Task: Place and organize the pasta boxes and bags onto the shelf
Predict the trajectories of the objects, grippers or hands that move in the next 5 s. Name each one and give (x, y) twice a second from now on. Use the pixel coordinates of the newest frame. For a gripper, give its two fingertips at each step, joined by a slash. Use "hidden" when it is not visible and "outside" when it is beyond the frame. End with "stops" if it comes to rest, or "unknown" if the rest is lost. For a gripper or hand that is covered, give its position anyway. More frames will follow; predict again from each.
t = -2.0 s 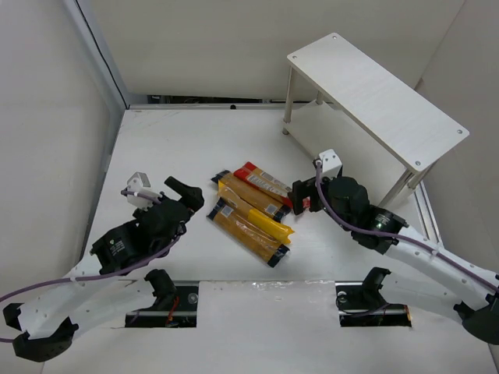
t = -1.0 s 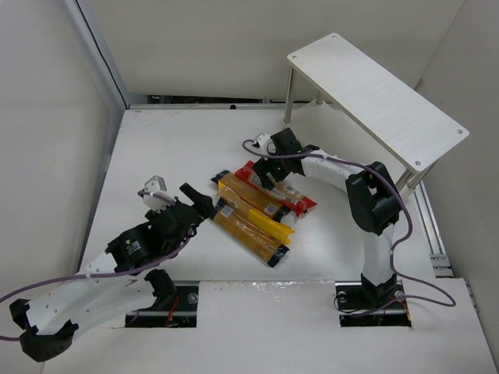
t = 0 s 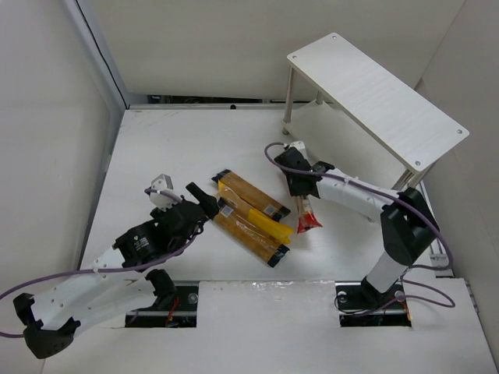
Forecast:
red spaghetti bag: (301, 194) (349, 172) (368, 185) stops
yellow spaghetti bag: (254, 213) (254, 213) (254, 213) (254, 213) (254, 213) (258, 209) (277, 194) (340, 151) (343, 142) stops
robot's left gripper: (189, 213)/(213, 198) (192, 212)/(217, 198) (205, 204)/(231, 193) (196, 210)/(221, 196) (183, 214)/(205, 197) (187, 214)/(210, 198) (187, 214)/(210, 198) (187, 214)/(211, 198) (189, 214)/(214, 199) (192, 213)/(216, 198) (192, 218)/(216, 203)
robot's right gripper: (298, 187)/(302, 186) (354, 167)/(358, 168) (351, 167)/(371, 170) (276, 206)/(299, 195) (249, 224)/(258, 212) (256, 221)/(257, 220) (275, 194)/(279, 192) (335, 158)/(339, 158) (332, 139)/(351, 145) (266, 192)/(288, 179) (249, 207)/(263, 190)

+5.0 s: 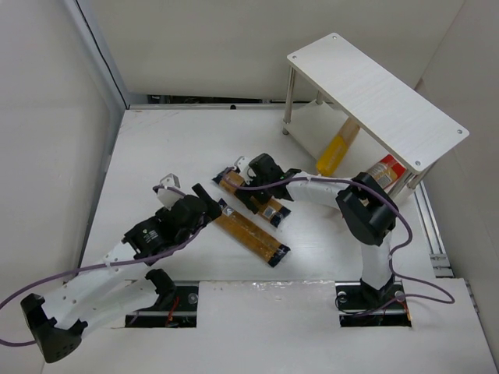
spaghetti bag with dark blue ends: (251, 196) (263, 178) (332, 90) (413, 107) (409, 116) stops
spaghetti bag with dark blue ends: (248, 232) (248, 232) (248, 232) (248, 232) (248, 232) (248, 232) (246, 230) (271, 140) (353, 60) (366, 61) (356, 84)
robot's left gripper: (192, 218)/(216, 204) (192, 219)/(216, 204) (191, 220)/(215, 205) (190, 220)/(214, 204) (177, 192)/(200, 173) (163, 197)/(184, 178) (171, 199)/(195, 181) (172, 200)/(195, 182) (173, 200)/(197, 182) (171, 202)/(195, 184) (169, 203)/(193, 184)
robot's right gripper: (248, 207)/(262, 189) (261, 194)/(265, 190) (341, 85)/(349, 87) (402, 94)/(429, 111) (303, 108)/(336, 96) (240, 229)/(254, 208) (242, 234)/(245, 229) (250, 152)/(258, 149) (367, 43)/(375, 49) (358, 56)/(365, 61) (342, 30)/(377, 39)

